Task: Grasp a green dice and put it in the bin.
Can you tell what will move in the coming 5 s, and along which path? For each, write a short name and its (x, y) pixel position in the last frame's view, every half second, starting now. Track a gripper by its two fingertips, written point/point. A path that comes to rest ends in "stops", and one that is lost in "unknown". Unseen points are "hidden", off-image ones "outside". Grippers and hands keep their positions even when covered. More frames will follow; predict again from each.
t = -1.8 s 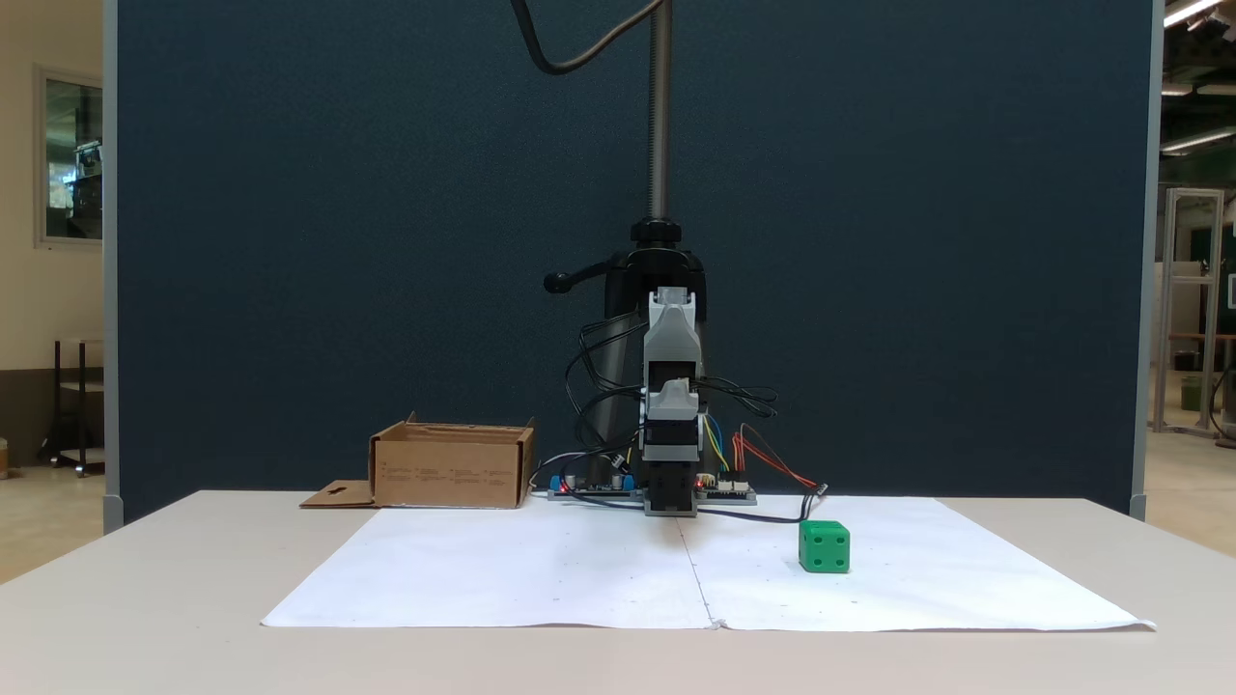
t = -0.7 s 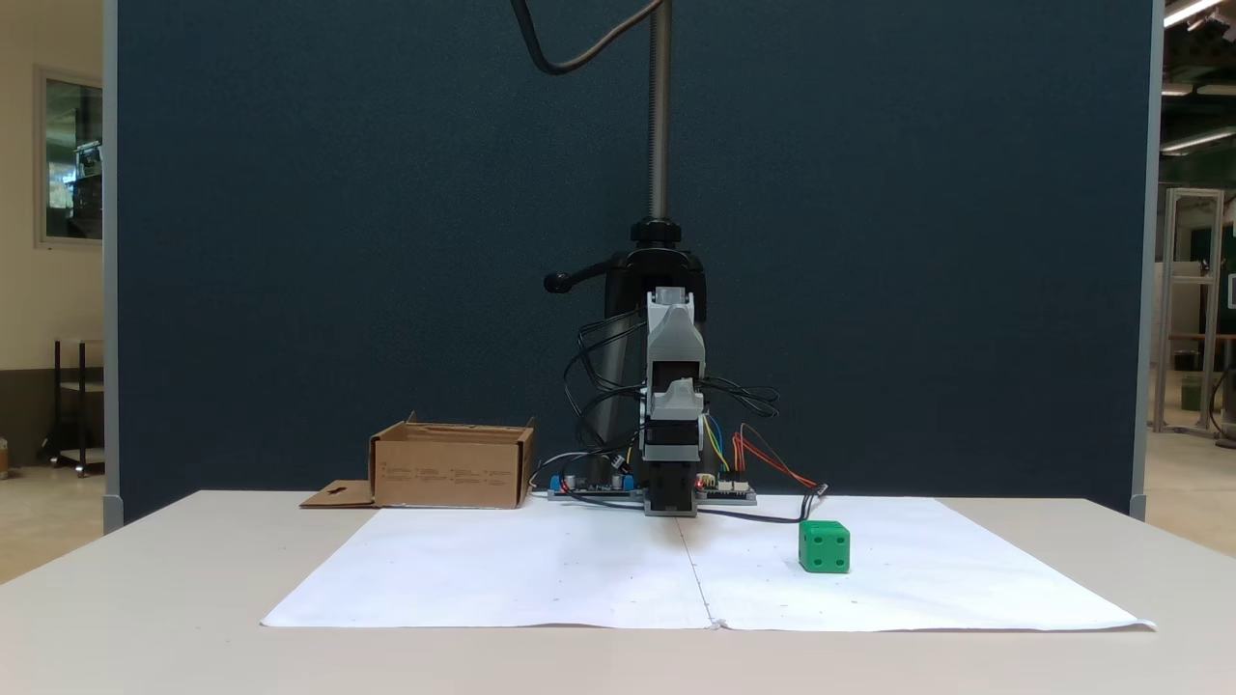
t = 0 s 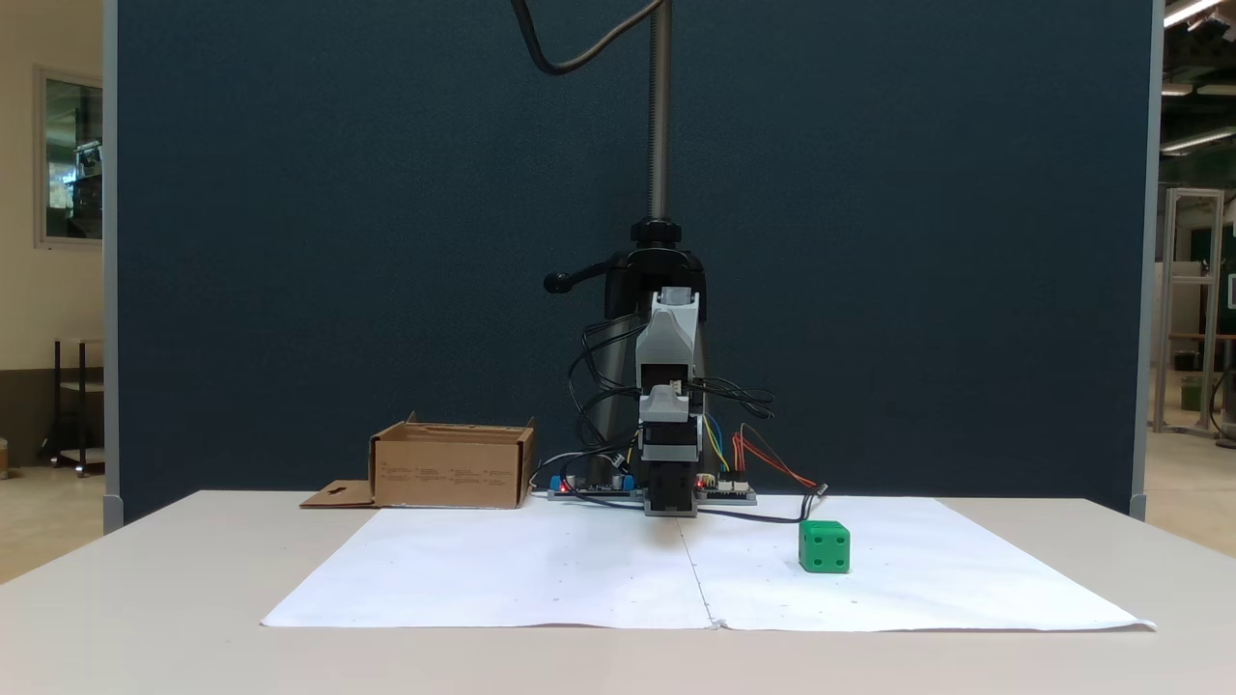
gripper: (660, 321)/(665, 381) (661, 337)/(666, 398) (686, 358)/(691, 420) (685, 333)/(696, 383) (720, 410)/(729, 418) (732, 403)/(743, 409) (775, 420)/(779, 425) (804, 440)/(801, 441) (815, 466)/(809, 463) (810, 477)/(806, 471) (828, 477)/(822, 475)

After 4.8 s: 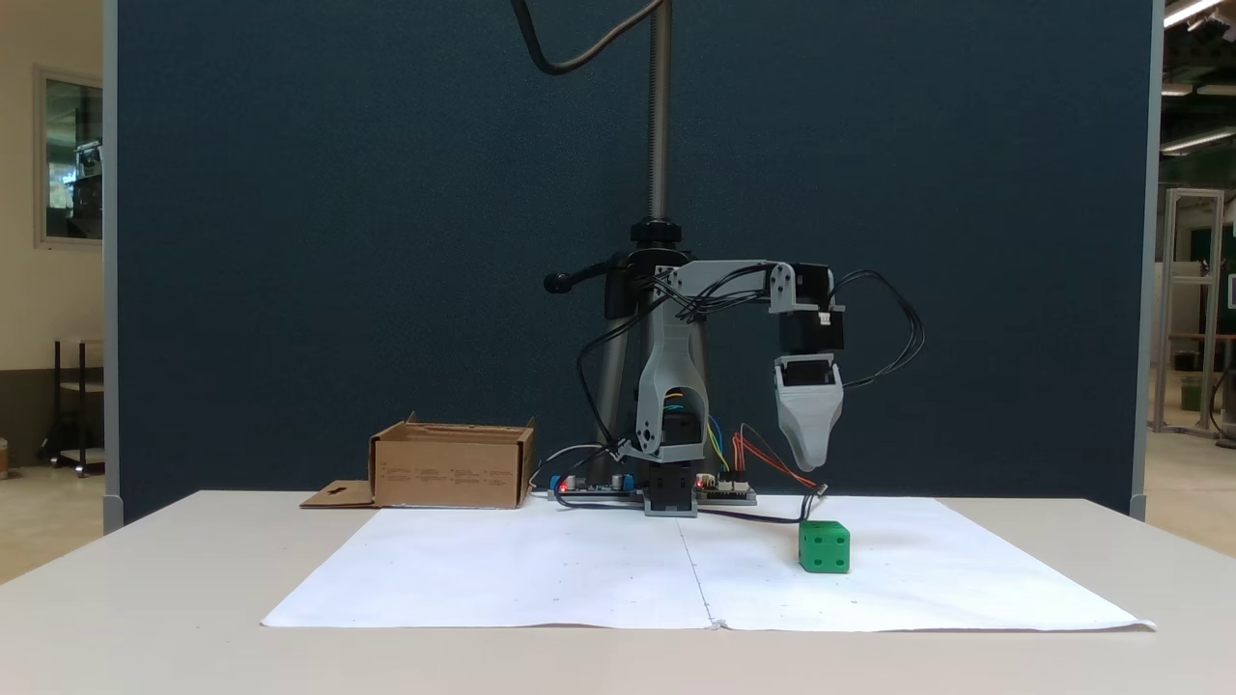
green dice: (825, 546) (825, 546) (825, 546) (825, 546) (825, 546) (825, 546) (825, 546) (825, 546) (821, 545) (773, 456) (627, 391)
gripper: (819, 474)/(814, 471) (828, 484)/(822, 480) (837, 499)/(827, 493) (840, 535)/(830, 524) (832, 561)/(824, 545) (826, 580)/(819, 560) (819, 584)/(814, 564) (811, 585)/(808, 568) (812, 578)/(810, 568) (778, 478)/(782, 480) (625, 393)/(639, 409)

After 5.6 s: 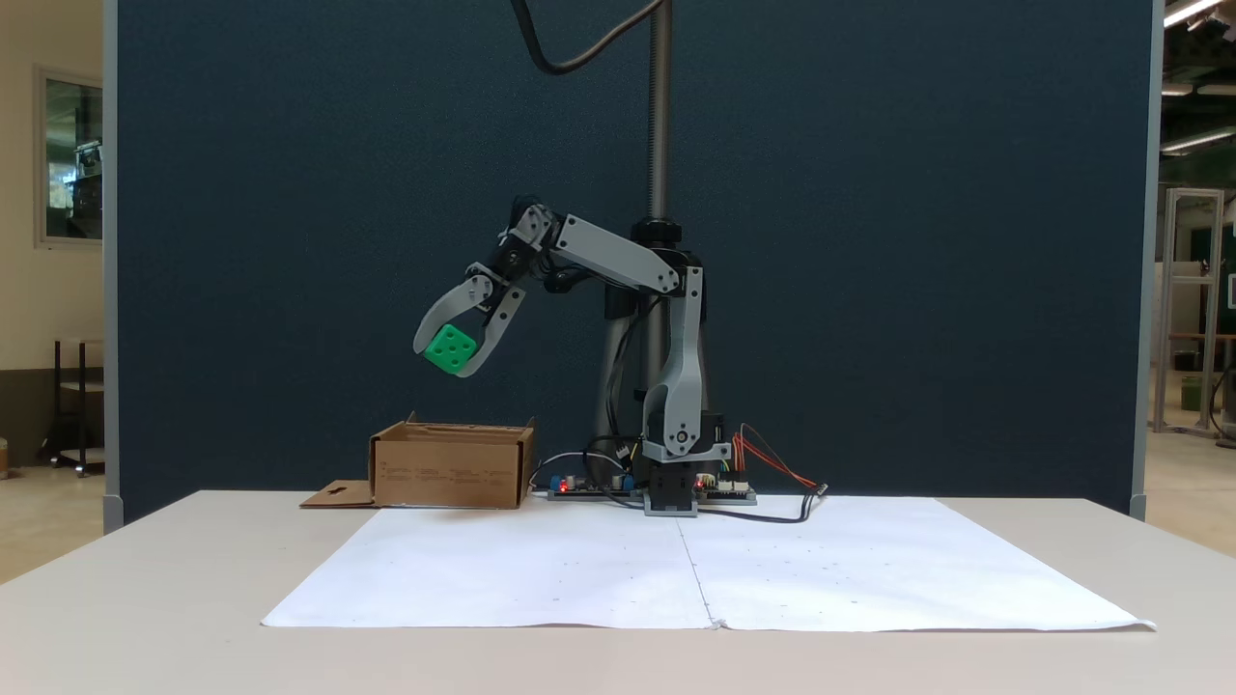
green dice: (450, 349) (446, 390) hidden hidden hidden hidden hidden hidden hidden hidden hidden
gripper: (411, 363)/(436, 377) (421, 412)/(445, 420) (416, 425)/(464, 435) (396, 365)/(447, 388) (523, 319)/(561, 357) (665, 425)/(675, 455) (673, 493)/(681, 523) (678, 477)/(684, 522) (678, 408)/(686, 467) (677, 323)/(687, 382) (677, 317)/(687, 375)

